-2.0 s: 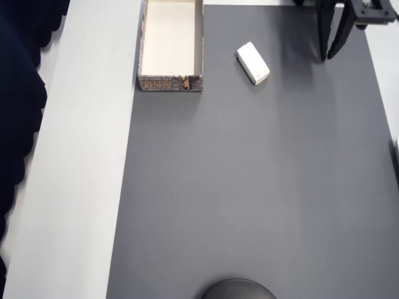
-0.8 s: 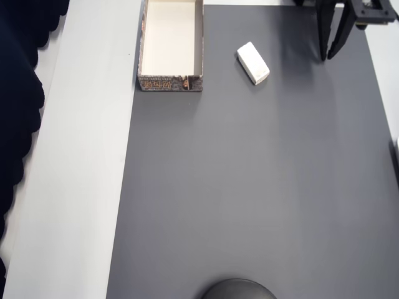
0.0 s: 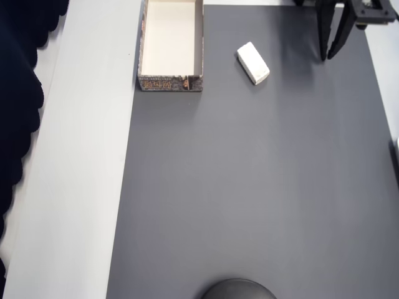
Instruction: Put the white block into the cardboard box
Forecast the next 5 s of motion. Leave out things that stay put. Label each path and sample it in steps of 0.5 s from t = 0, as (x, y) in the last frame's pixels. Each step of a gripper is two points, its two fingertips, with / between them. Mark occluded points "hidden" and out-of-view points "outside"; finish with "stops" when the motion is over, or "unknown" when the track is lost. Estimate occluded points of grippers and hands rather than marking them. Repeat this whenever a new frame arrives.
black robot gripper: (324, 60)/(329, 59) (316, 50)/(322, 50) (301, 38)/(307, 37) (275, 37)/(282, 36) (264, 42)/(270, 40) (255, 48)/(261, 46) (248, 54)/(256, 48) (246, 56)/(260, 44) (245, 59)/(265, 40) (242, 60)/(271, 34) (241, 58)/(278, 30)

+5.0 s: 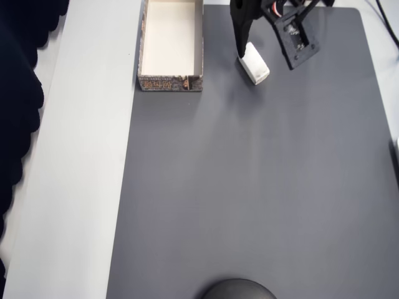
white block: (253, 63) (253, 63) (253, 63) (253, 63) (253, 63) (253, 63) (253, 63) (250, 66) (257, 63) (241, 39) (213, 9)
black robot gripper: (241, 57)/(278, 30) (239, 64)/(275, 36) (238, 68)/(274, 41) (238, 72)/(272, 45) (238, 74)/(270, 50) (238, 74)/(266, 54) (239, 74)/(262, 58) (241, 72)/(258, 60) (250, 66)/(266, 56) outside outside

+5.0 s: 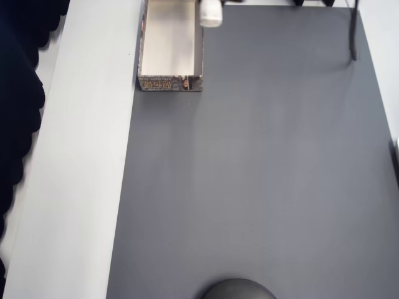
white block: (211, 7) (194, 16) (177, 26) (169, 37) (169, 43) (169, 46) stops
black robot gripper: outside outside (164, 31)/(183, 31) (159, 39)/(179, 40) (159, 44)/(180, 45) (160, 46)/(181, 47) (157, 47)/(182, 48) (154, 39)/(186, 40) (153, 35)/(186, 37) outside outside

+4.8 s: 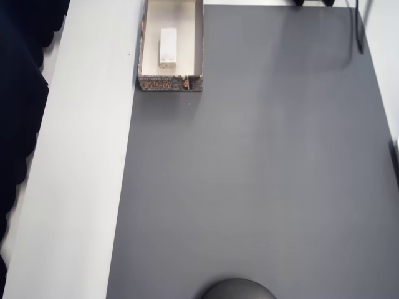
black robot gripper: outside (314, 14)/(329, 16) (360, 11)/(367, 9) (342, 26)/(349, 24) (330, 42)/(337, 40) (327, 53)/(333, 51) (324, 56)/(330, 54) (322, 60)/(327, 58) stops

